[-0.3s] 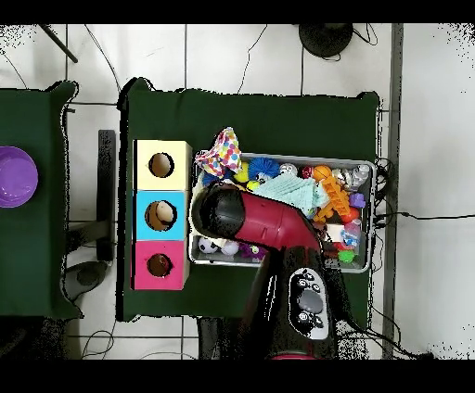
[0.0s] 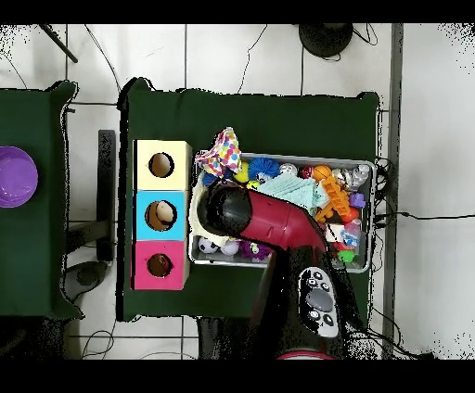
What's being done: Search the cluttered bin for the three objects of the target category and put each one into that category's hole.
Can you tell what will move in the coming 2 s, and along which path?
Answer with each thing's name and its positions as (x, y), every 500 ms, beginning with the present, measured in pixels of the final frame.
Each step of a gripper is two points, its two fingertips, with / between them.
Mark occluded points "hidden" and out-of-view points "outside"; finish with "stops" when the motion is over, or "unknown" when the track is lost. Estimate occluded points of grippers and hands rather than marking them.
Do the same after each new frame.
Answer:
gripper: (235, 186)/(248, 194) (239, 189)/(252, 197) (232, 191)/(245, 199) (224, 197)/(235, 205) (227, 199)/(239, 207)

